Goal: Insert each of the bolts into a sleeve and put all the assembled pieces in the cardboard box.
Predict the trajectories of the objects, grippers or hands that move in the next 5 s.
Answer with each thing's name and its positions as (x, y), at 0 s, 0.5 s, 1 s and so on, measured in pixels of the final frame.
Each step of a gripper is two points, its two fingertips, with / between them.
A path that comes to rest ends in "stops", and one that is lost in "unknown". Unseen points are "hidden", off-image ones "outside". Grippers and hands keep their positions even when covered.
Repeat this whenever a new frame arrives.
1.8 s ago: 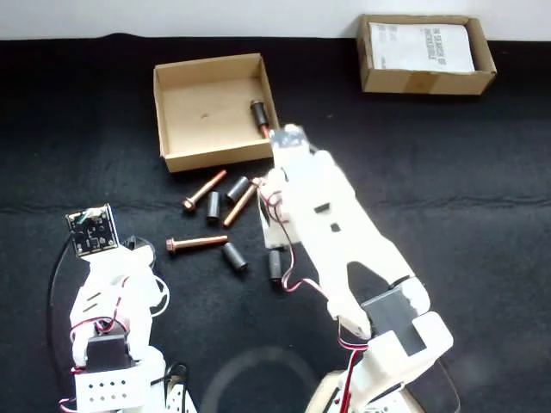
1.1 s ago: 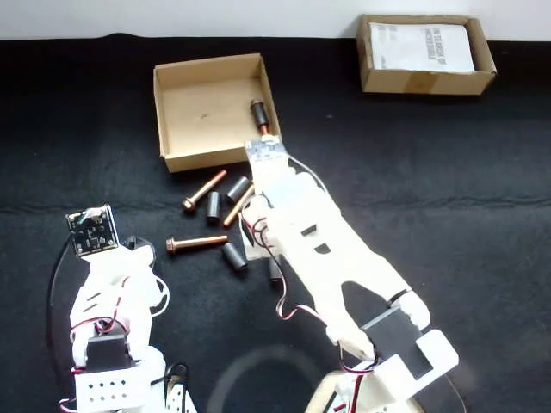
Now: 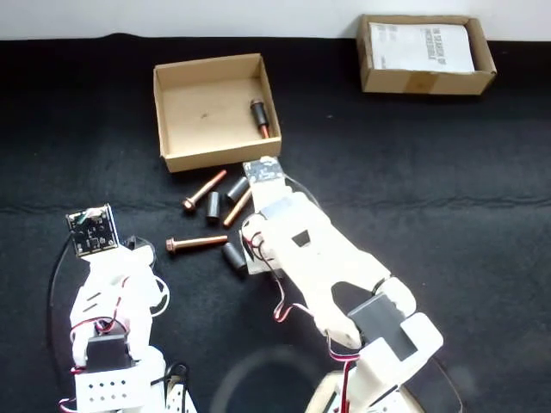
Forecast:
black cylindrical sleeve: hidden hidden (273, 232) hidden hidden (341, 237) (342, 246) (352, 251) hidden hidden (380, 241)
left gripper: (129, 239)/(137, 238) (129, 239)/(137, 238) (129, 239)/(137, 238) (131, 239)/(139, 238) (143, 236)/(150, 237) (163, 220)/(170, 221) (175, 215)/(182, 215) (169, 198)/(177, 198) (179, 177)/(187, 181) (176, 194)/(187, 202) (171, 227)/(185, 234)
right gripper: (266, 272)/(283, 268) (266, 247)/(282, 243) (272, 187)/(289, 184) (290, 98)/(309, 96) (317, 174)/(337, 173) (328, 229)/(350, 227) (331, 246)/(353, 243) (342, 251)/(363, 249) (357, 254)/(376, 255) (367, 256)/(386, 259) (370, 243)/(389, 246)

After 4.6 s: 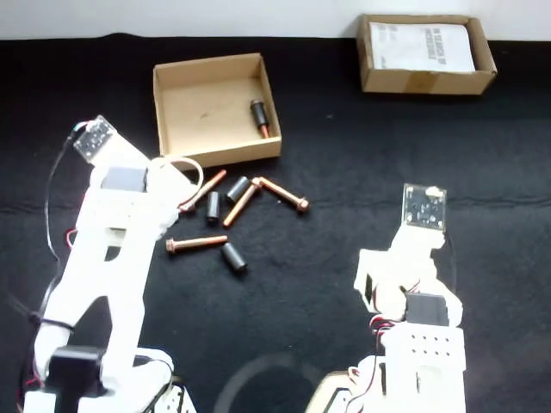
black cylindrical sleeve: hidden (380, 241) (374, 239) (371, 240) (370, 242) (370, 242) (370, 242) (369, 245) (368, 250) stops
left gripper: (171, 206)/(183, 214) (171, 232)/(186, 238) (183, 241)/(203, 235) (190, 251)/(216, 235) (191, 258)/(221, 240) (188, 261)/(216, 247) (192, 256)/(220, 245) (197, 253)/(225, 241) (194, 250)/(222, 235) (189, 251)/(215, 235) (189, 255)/(214, 239)
right gripper: (368, 256)/(387, 259) (370, 239)/(390, 243) (364, 238)/(385, 241) (360, 238)/(381, 241) (360, 241)/(381, 244) (360, 241)/(381, 244) (360, 241)/(381, 244) (359, 245)/(380, 247) (358, 250)/(379, 251) stops

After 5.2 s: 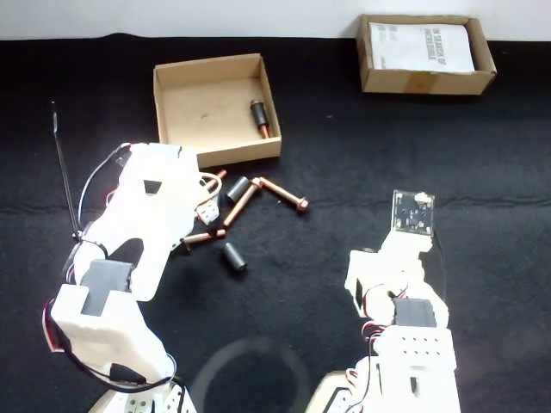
black cylindrical sleeve: (367, 256) (367, 256) (367, 256) (367, 256) (367, 256) (367, 256) (367, 256) (368, 253) (356, 230) (313, 190) (312, 197)
copper flange bolt: (195, 239) (195, 235) (191, 239) (198, 272) (205, 289) (215, 285) (216, 284) (218, 273) (216, 230) (232, 190) (239, 175)
left gripper: (189, 254)/(214, 237) (185, 256)/(211, 239) (191, 250)/(201, 242) (195, 278)/(209, 272) (197, 293)/(213, 290) (195, 288)/(238, 286) (204, 276)/(233, 275) (210, 266)/(225, 264) (207, 221)/(223, 218) (222, 175)/(238, 173) (229, 163)/(247, 162)
right gripper: (356, 255)/(377, 257) (356, 255)/(377, 257) (356, 256)/(377, 257) (356, 256)/(377, 257) (356, 256)/(377, 257) (356, 256)/(377, 257) (357, 256)/(378, 257) (358, 252)/(379, 253) (344, 230)/(366, 228) (300, 185)/(324, 182) (299, 191)/(322, 188)

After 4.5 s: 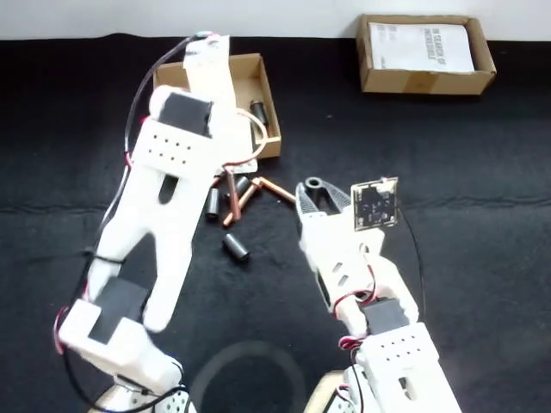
black cylindrical sleeve: (313, 190) (312, 197) (311, 203) (310, 206) (303, 210) (290, 215) (290, 215) (289, 209) (290, 209) (291, 209) hidden
copper flange bolt: (232, 190) (239, 175) (245, 161) (272, 152) (281, 164) (274, 182) (272, 170) (265, 144) (275, 148) (285, 152) (295, 167)
left gripper: (222, 175)/(238, 173) (229, 163)/(247, 162) (236, 152)/(257, 151) (263, 143)/(285, 145) (272, 152)/(294, 157) (264, 166)/(287, 175) (263, 161)/(285, 166) (255, 130)/(278, 135) (265, 135)/(288, 141) (276, 139)/(298, 147) (288, 154)/(309, 164)
right gripper: (300, 185)/(324, 182) (299, 191)/(322, 188) (298, 198)/(321, 194) (297, 201)/(320, 197) (290, 206)/(312, 201) (279, 213)/(300, 206) (279, 213)/(300, 206) (275, 203)/(299, 197) stops

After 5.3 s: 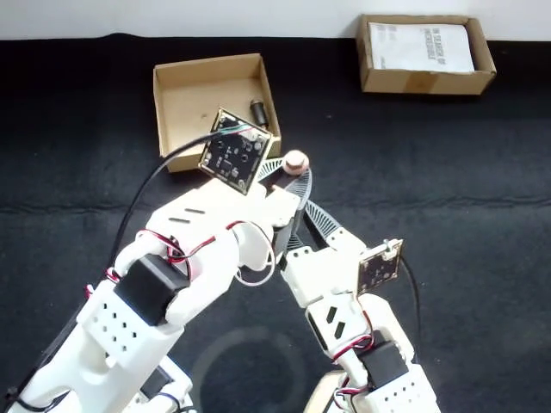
black cylindrical sleeve: hidden (291, 210) hidden hidden (295, 208) (298, 199) (303, 184) (307, 169) (280, 119) hidden hidden
copper flange bolt: (292, 175) (288, 164) (298, 171) (297, 186) (296, 201) (298, 198) (302, 183) (307, 168) (280, 118) hidden hidden
left gripper: (285, 160)/(307, 170) (279, 152)/(300, 160) (289, 162)/(309, 170) (264, 174)/(288, 185) (238, 187)/(266, 199) (214, 200)/(238, 210) (189, 214)/(206, 220) (165, 228)/(173, 229) (164, 246)/(172, 248) (154, 251)/(162, 253) (152, 251)/(159, 254)
right gripper: (277, 204)/(301, 198) (277, 204)/(300, 197) (277, 204)/(301, 198) (279, 203)/(304, 197) (281, 202)/(306, 196) (284, 193)/(309, 188) (288, 179)/(314, 175) (292, 164)/(319, 162) (264, 116)/(292, 113) (239, 107)/(261, 101) (229, 114)/(249, 107)

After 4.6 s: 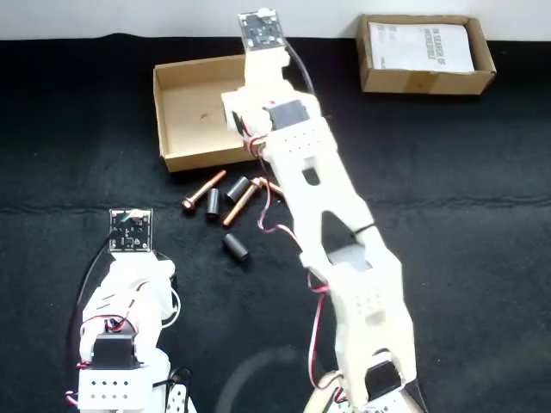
right gripper: (234, 107)/(255, 101) (227, 116)/(248, 109) (221, 124)/(241, 117) (215, 136)/(235, 128) (214, 159)/(235, 150) (213, 181)/(236, 172) (213, 205)/(237, 194) (218, 231)/(243, 219) (222, 251)/(248, 239) (223, 253)/(247, 240) (223, 256)/(242, 245)

